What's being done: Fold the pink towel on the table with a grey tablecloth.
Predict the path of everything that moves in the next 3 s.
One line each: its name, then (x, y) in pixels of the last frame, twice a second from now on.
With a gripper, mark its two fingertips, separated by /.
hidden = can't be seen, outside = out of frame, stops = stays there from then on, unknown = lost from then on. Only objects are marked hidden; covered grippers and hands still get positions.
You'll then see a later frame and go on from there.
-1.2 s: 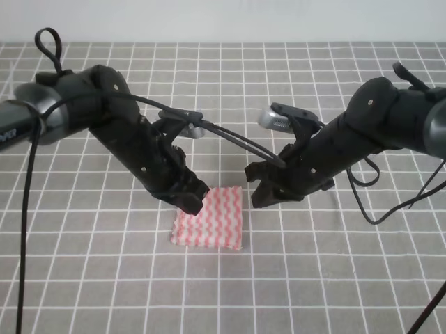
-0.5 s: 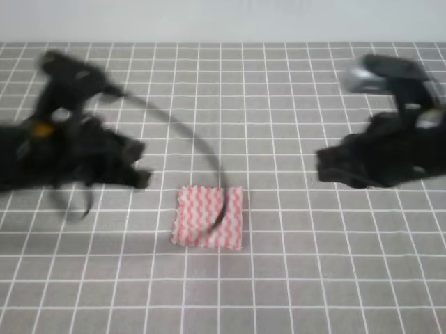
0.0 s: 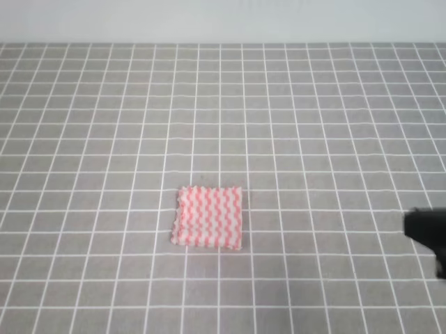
left gripper: outside outside (41, 307)/(33, 300) (41, 307)/(33, 300) (41, 307)/(33, 300) (41, 307)/(33, 300) (22, 292)/(15, 286)

